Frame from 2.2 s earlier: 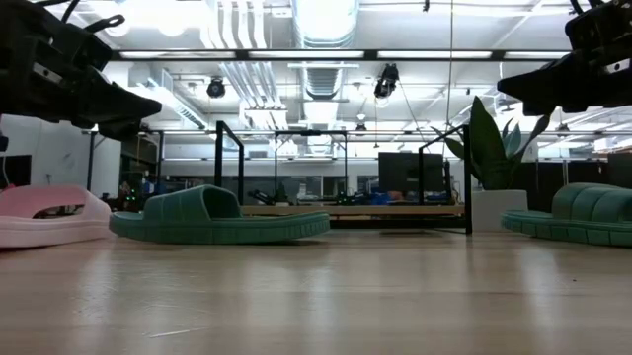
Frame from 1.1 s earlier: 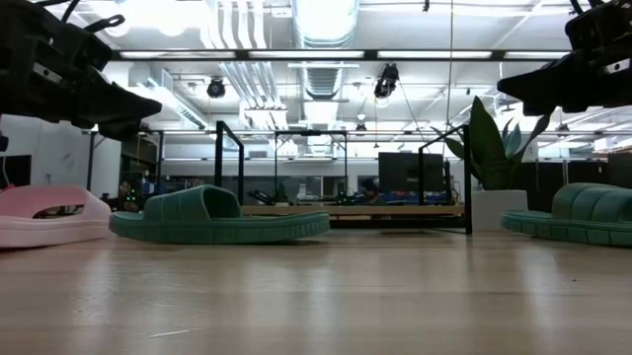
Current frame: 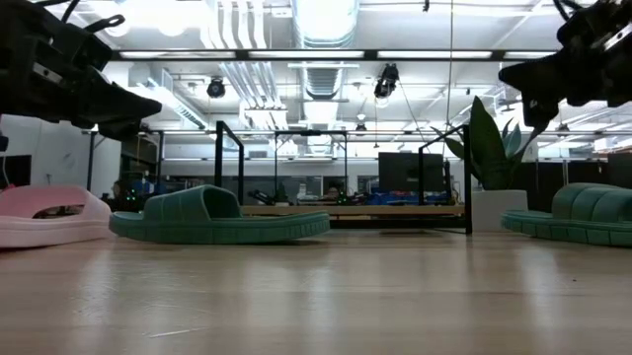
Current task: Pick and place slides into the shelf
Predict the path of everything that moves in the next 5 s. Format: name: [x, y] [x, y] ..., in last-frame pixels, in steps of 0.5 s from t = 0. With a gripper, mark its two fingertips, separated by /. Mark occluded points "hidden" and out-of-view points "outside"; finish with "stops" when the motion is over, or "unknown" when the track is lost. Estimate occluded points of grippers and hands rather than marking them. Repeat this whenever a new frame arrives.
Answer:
robot's left gripper: [154, 114]/[154, 114] [172, 67]/[172, 67] [178, 77]/[177, 78] [179, 72]/[175, 74] [179, 73]/[175, 75] stops
robot's right gripper: [499, 75]/[499, 75] [500, 41]/[500, 41] outside outside [552, 49]/[534, 46] outside outside outside/[627, 175] outside/[622, 190] [625, 208]/[618, 193] [622, 189]/[622, 188]

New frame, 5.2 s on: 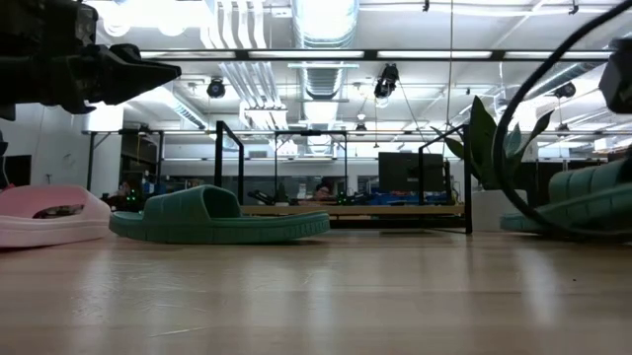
green slide sandal: [590, 201] [577, 181] [564, 161] [551, 141] [513, 113] [469, 91] [434, 103] [416, 110] [410, 107] [413, 117] [408, 129]
robot's right gripper: [621, 172]/[620, 171] [608, 147]/[608, 146] [585, 122]/[584, 122] [546, 103]/[546, 103] [507, 77]/[507, 76] [467, 56]/[467, 55] [437, 69]/[437, 69] [422, 81]/[422, 80] [414, 83]/[415, 82] [416, 94]/[416, 94] [407, 102]/[407, 101]

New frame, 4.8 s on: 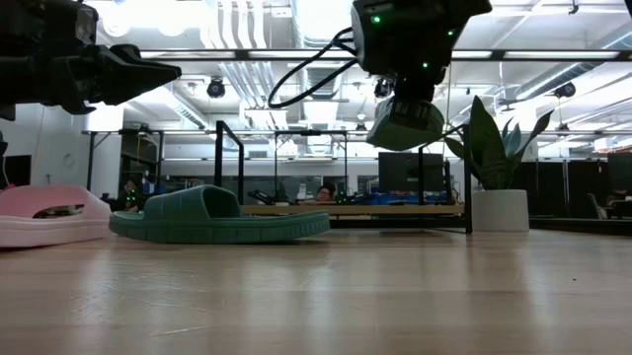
green slide sandal: [406, 123] [411, 138] [413, 164] [416, 175] [419, 185] [421, 187] stops
robot's right gripper: [407, 100]/[407, 100] [413, 114]/[413, 113] [413, 133]/[413, 133] [412, 161]/[412, 161] [420, 161]/[420, 161] [421, 164]/[421, 164] [425, 178]/[425, 172] [419, 183]/[418, 166] [423, 181]/[421, 164] [427, 159]/[426, 145] [406, 126]/[410, 115]

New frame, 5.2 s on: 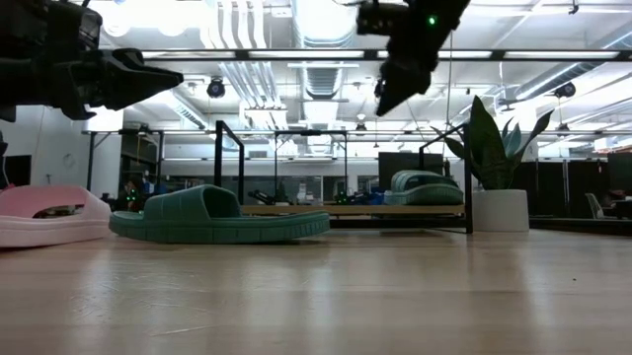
green slide sandal: [217, 219] [217, 219] [217, 219] [217, 219] [217, 219] [215, 217] [235, 184] [255, 151] [295, 79] [292, 79] [282, 62]
robot's left gripper: [182, 84]/[178, 87] [182, 84]/[178, 87] [182, 84]/[178, 87] [182, 85]/[178, 87] [182, 85]/[178, 88] [182, 85]/[178, 88] [182, 85]/[178, 88] [183, 83]/[178, 85] [182, 69]/[178, 71] [180, 65]/[171, 72] [186, 58]/[175, 69]
robot's right gripper: [379, 112]/[382, 103] [342, 134]/[335, 124] [354, 169]/[341, 155] [336, 208]/[318, 179] [329, 233]/[311, 201] [306, 229]/[294, 200] [310, 219]/[308, 215] [328, 149]/[327, 146] [381, 63]/[380, 62] [387, 63]/[385, 62] [379, 45]/[377, 45]

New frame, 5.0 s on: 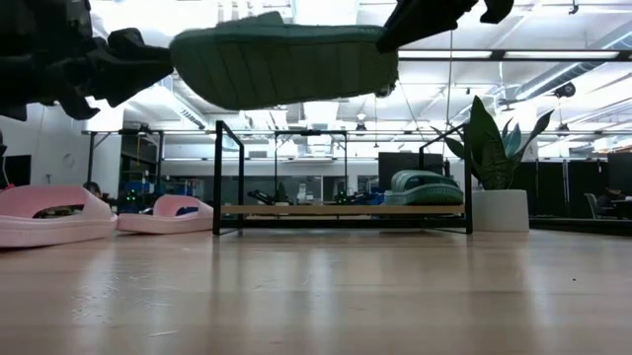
green slide sandal: [282, 62] [279, 59] [276, 57] [274, 64] [274, 86] [282, 98] [302, 96] [321, 95] [342, 107] [334, 112] [324, 105]
robot's left gripper: [186, 60]/[174, 71] [192, 47]/[181, 58] [212, 38]/[206, 45] [216, 50]/[215, 51] [227, 82]/[227, 84] [252, 82]/[252, 83] [268, 68]/[268, 69] [268, 56]/[267, 62] [260, 52]/[254, 64] [266, 59]/[261, 73] [277, 63]/[272, 78]
robot's right gripper: [379, 46]/[378, 46] [370, 34]/[368, 34] [371, 40]/[369, 39] [374, 46]/[370, 44] [386, 55]/[382, 51] [361, 77]/[353, 58] [363, 87]/[357, 68] [364, 84]/[362, 80] [397, 109]/[395, 105] [387, 113]/[384, 110] [376, 108]/[374, 104]

